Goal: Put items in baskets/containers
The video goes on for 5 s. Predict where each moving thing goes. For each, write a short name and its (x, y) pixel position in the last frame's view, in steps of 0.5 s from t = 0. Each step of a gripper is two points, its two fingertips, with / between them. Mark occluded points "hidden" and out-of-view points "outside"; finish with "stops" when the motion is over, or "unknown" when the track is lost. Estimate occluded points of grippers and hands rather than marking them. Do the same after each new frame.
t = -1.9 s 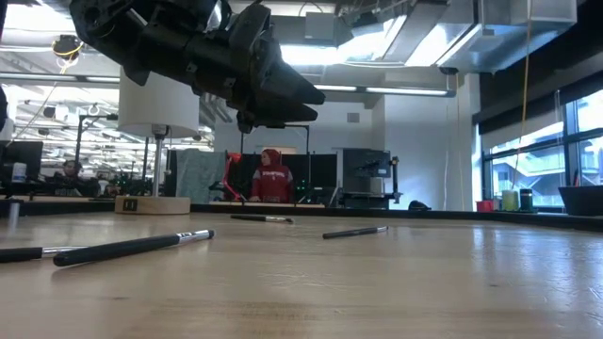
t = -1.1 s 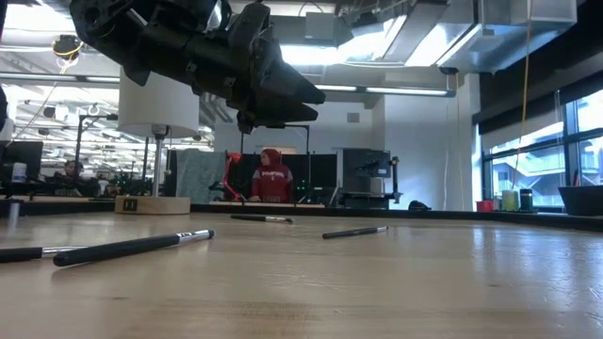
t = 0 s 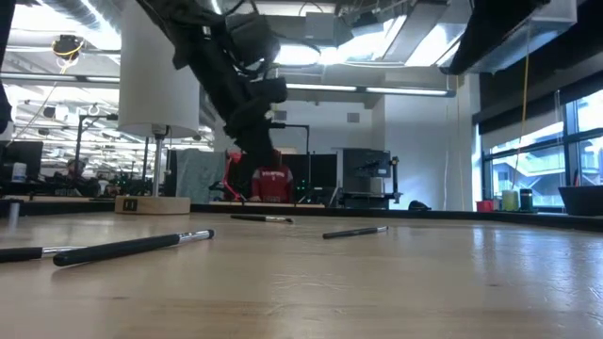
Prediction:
black makeup brush with silver ferrule: (262, 218) (262, 218) (262, 218) (262, 218) (281, 191) (301, 154) (316, 122) (330, 89) (328, 89) (327, 89) (341, 92)
robot's left gripper: (272, 170)/(275, 171) (270, 178)/(266, 182) (263, 213)/(259, 218) (256, 226)/(256, 226) (276, 202)/(278, 202) (320, 146)/(322, 144) (334, 124)/(337, 121) (334, 92)/(335, 88) (336, 83)/(338, 79) stops
robot's right gripper: (456, 71)/(456, 72) (402, 112)/(401, 117) (376, 104)/(376, 108) (375, 103)/(375, 106) (350, 115)/(351, 119) (353, 130)/(353, 136) (363, 112)/(364, 127) (356, 69)/(356, 88) (343, 64)/(342, 83) (327, 60)/(326, 75) (327, 67)/(327, 70)

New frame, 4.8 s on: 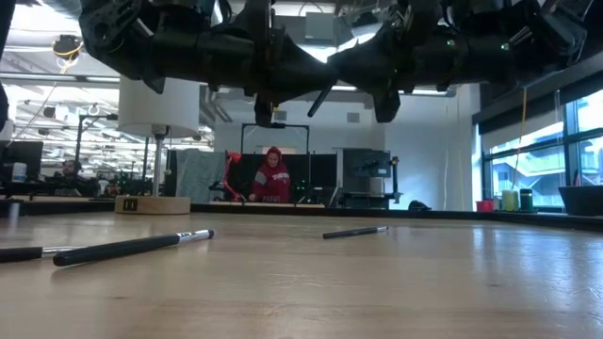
black makeup brush with silver ferrule: (326, 89) (365, 96) (403, 102) hidden hidden hidden hidden hidden hidden hidden hidden
thin black makeup brush: (356, 232) (356, 232) (356, 232) (356, 232) (356, 232) (356, 232) (356, 232) (356, 232) (352, 231) (342, 230) (379, 182)
robot's left gripper: (338, 79)/(339, 75) (334, 99)/(336, 93) (316, 147)/(321, 135) (318, 138)/(323, 125) (319, 135)/(325, 121) (320, 133)/(325, 118) (308, 162)/(316, 152) (336, 186)/(348, 181) (350, 238)/(363, 241) (342, 246)/(343, 247) (375, 199)/(376, 199)
robot's right gripper: (327, 64)/(326, 71) (328, 77)/(328, 79) (380, 75)/(380, 78) outside outside outside outside outside outside outside (552, 59)/(552, 64)

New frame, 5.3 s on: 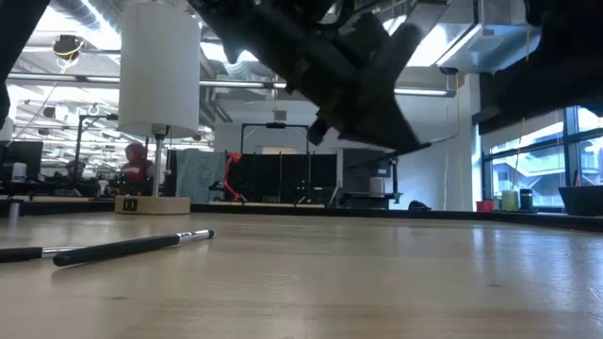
thin black makeup brush: (401, 153) (398, 130) (389, 93) (389, 92) (389, 95) (408, 97) hidden hidden hidden hidden hidden
robot's left gripper: (414, 150)/(416, 149) (399, 127)/(400, 125) (399, 87)/(400, 85) (401, 81)/(402, 79) (402, 81)/(402, 79) (398, 116)/(404, 102) (392, 153)/(399, 130) (391, 158)/(398, 134) stops
robot's right gripper: (498, 107)/(501, 116) (457, 92)/(459, 113) (419, 62)/(419, 85) (405, 68)/(405, 90) (400, 66)/(400, 68) (381, 71)/(381, 73) (478, 13)/(478, 15) outside outside outside outside

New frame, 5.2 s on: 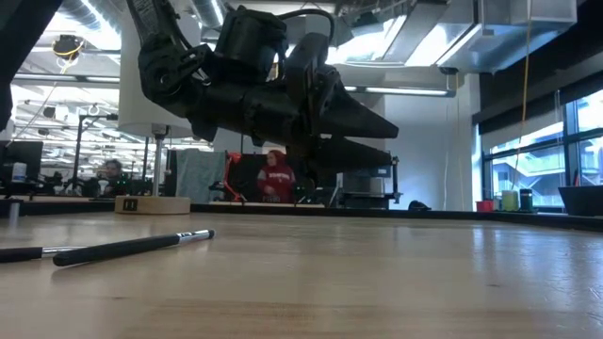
thick black makeup brush: (134, 247) (134, 247) (134, 247) (132, 246) (122, 243) (113, 240) (157, 205) (237, 148) (288, 105) (297, 82) (301, 78)
black makeup brush with silver ferrule: (38, 253) (38, 253) (38, 253) (36, 252) (27, 247) (19, 241) hidden hidden hidden hidden hidden
robot's left gripper: (391, 160)/(397, 135) (393, 136)/(395, 107) (285, 139)/(292, 129) (203, 179)/(218, 166) (167, 236)/(185, 226) (146, 260)/(155, 260) (187, 235)/(190, 236) (270, 119)/(273, 117) (301, 79)/(303, 75) (305, 55)/(307, 51) (307, 48)/(309, 45)
robot's right gripper: outside outside (468, 6)/(471, 11) (430, 81)/(434, 81) (433, 84)/(437, 83) (433, 83)/(437, 83) (434, 87)/(439, 86) (364, 112)/(366, 119) (349, 60)/(347, 74) (349, 53)/(346, 78) (330, 56)/(330, 77)

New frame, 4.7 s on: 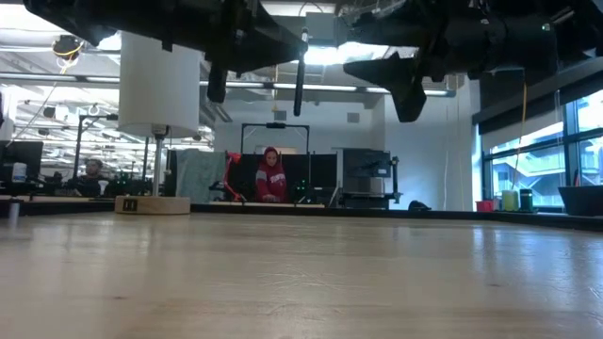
thick black makeup brush: (301, 73) (301, 81) (313, 81) (318, 63) (364, 46) (400, 33) hidden hidden hidden hidden hidden
robot's left gripper: (306, 54)/(307, 51) (303, 65)/(305, 62) (316, 64)/(318, 61) (322, 47)/(323, 43) (320, 59)/(323, 53) (321, 64)/(328, 47) (320, 70)/(327, 53) (318, 76)/(326, 59) (316, 85)/(324, 69) (316, 85)/(324, 68) (287, 101)/(292, 84)
robot's right gripper: (348, 40)/(344, 68) (325, 64)/(328, 82) (312, 62)/(313, 81) (306, 61)/(306, 73) (319, 72)/(320, 75) (433, 28)/(432, 31) outside outside outside outside outside

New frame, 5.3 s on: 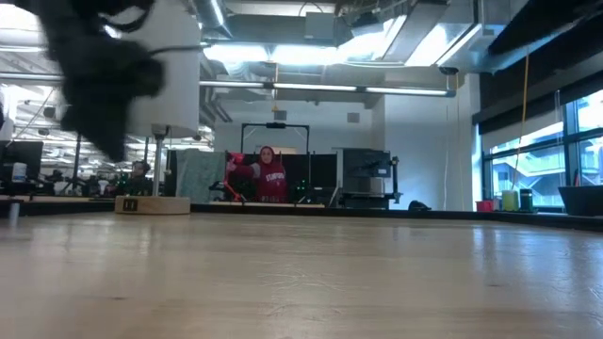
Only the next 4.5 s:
robot's left gripper: (122, 167)/(131, 159) outside outside outside outside outside outside outside outside outside
robot's right gripper: (490, 51)/(490, 51) (400, 88)/(400, 88) (356, 81)/(356, 81) (339, 82)/(338, 83) (325, 60)/(325, 61) (323, 64)/(323, 65) (324, 66)/(324, 66) stops

